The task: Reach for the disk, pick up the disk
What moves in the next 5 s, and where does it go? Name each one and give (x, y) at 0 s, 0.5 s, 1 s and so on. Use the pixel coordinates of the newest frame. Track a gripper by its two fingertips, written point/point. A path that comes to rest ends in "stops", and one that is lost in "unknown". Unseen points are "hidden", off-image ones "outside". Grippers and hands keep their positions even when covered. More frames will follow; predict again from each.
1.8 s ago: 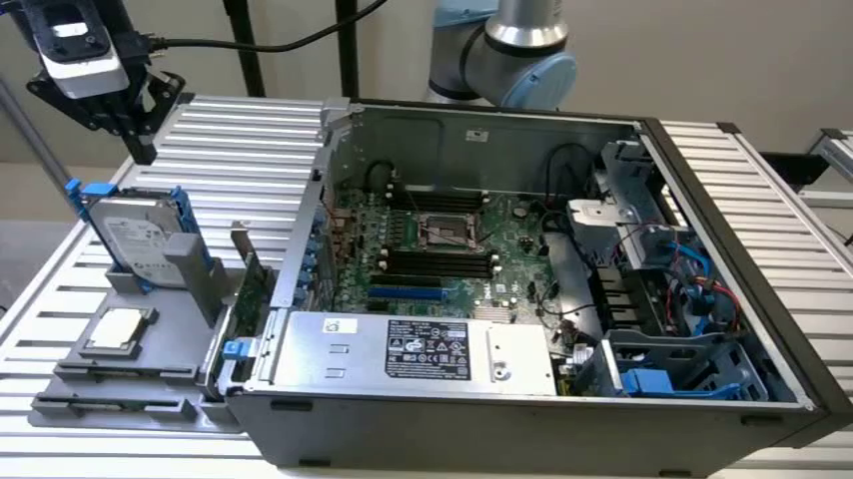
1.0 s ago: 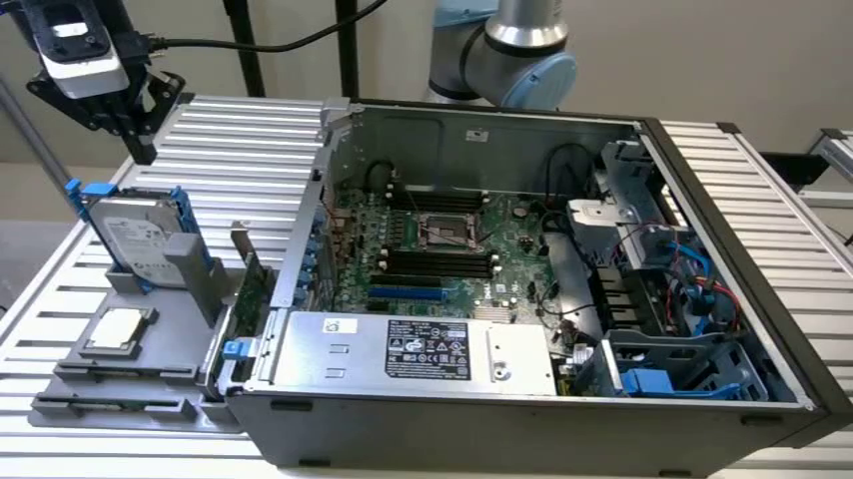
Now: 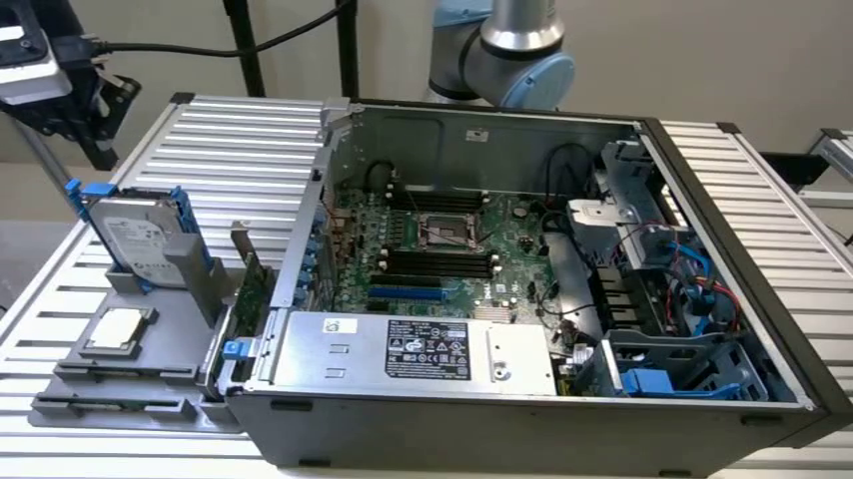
gripper: (111, 165)/(111, 165) (92, 166)/(91, 166) stops

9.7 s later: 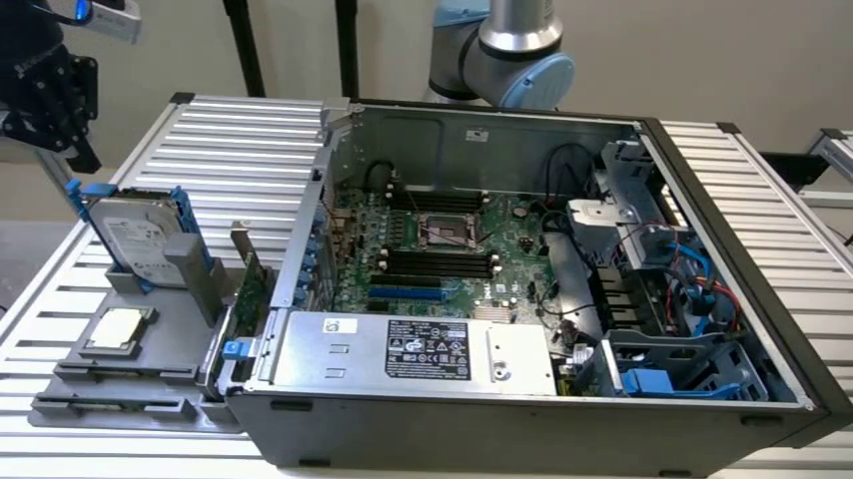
gripper: (90, 168)/(89, 169) (94, 165)/(88, 172) (99, 161)/(83, 179) (105, 160)/(81, 188) (108, 167)/(85, 195) (112, 174)/(89, 202) (115, 181)/(93, 209) (119, 188)/(97, 216) (122, 195)/(100, 223) stops

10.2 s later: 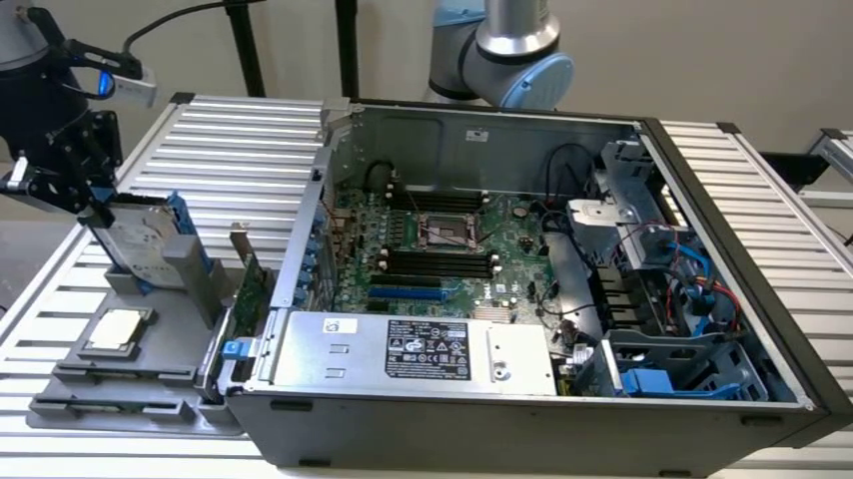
hard disk in blue caddy: (144, 242) (145, 240) (145, 239) (145, 239) (145, 239) (141, 230) (136, 219) (131, 207) (125, 195) (122, 178) (123, 160)
gripper: (116, 210)/(105, 224) (118, 208)/(107, 223) (118, 208)/(107, 222) (118, 207)/(107, 222) (118, 207)/(107, 222) (116, 203)/(105, 218) (109, 191)/(97, 206) (100, 175)/(88, 189) (92, 157)/(79, 172) (88, 138)/(75, 153) (86, 118)/(72, 132)

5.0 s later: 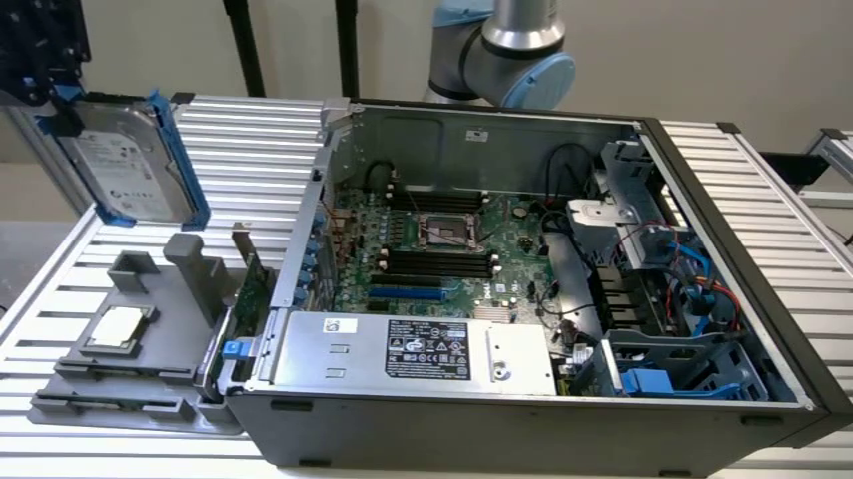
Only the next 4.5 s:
hard disk in blue caddy: (123, 160) (128, 139) (137, 120) (153, 105) (169, 90) (193, 84) (219, 80) (245, 76) (273, 78) (293, 84)
gripper: (86, 118)/(72, 132) (87, 95)/(73, 109) (96, 71)/(83, 85) (112, 52)/(98, 66) (132, 35)/(118, 49) (154, 23)/(141, 37) (178, 16)/(167, 30) (206, 19)/(195, 34) (234, 24)/(225, 39) (262, 29)/(254, 44)

